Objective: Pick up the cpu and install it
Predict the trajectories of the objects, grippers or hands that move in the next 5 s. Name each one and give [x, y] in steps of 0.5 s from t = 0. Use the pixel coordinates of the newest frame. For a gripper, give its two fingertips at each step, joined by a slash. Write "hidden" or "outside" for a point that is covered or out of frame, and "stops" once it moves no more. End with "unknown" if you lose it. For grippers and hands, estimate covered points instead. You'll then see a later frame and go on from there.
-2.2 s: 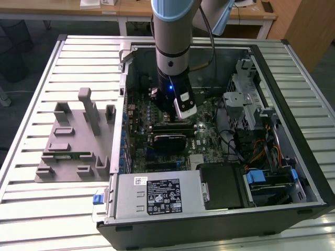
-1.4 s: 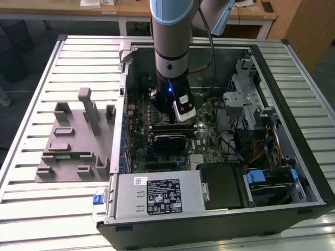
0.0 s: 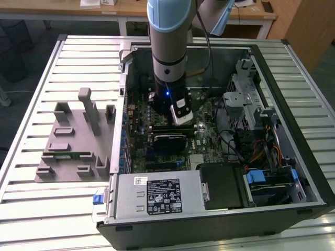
gripper: [166, 138]/[166, 138] [165, 139]/[165, 139] [165, 139]/[165, 139] [164, 139]/[164, 138] [162, 138]/[162, 138] [162, 139]/[162, 139] [161, 138]/[161, 138] [161, 138]/[160, 138] [161, 139]/[161, 139] [160, 138]/[160, 138] [158, 138]/[158, 138]

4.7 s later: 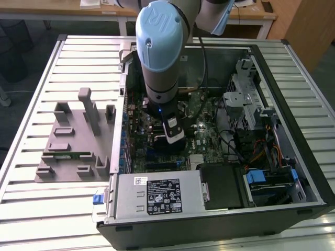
gripper: [159, 138]/[159, 138] [157, 138]/[157, 138] [156, 138]/[156, 138] [156, 138]/[155, 138] [155, 137]/[155, 137] [155, 136]/[155, 136] [155, 134]/[155, 134] [155, 132]/[155, 132] [157, 134]/[156, 134] [159, 134]/[158, 134] [160, 134]/[160, 134]

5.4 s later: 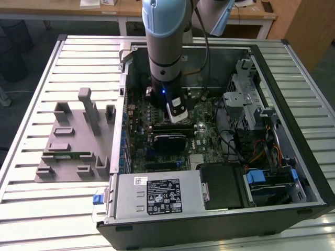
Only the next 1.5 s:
gripper: [162, 132]/[162, 132] [164, 129]/[164, 129] [168, 128]/[168, 128] [172, 127]/[172, 127]

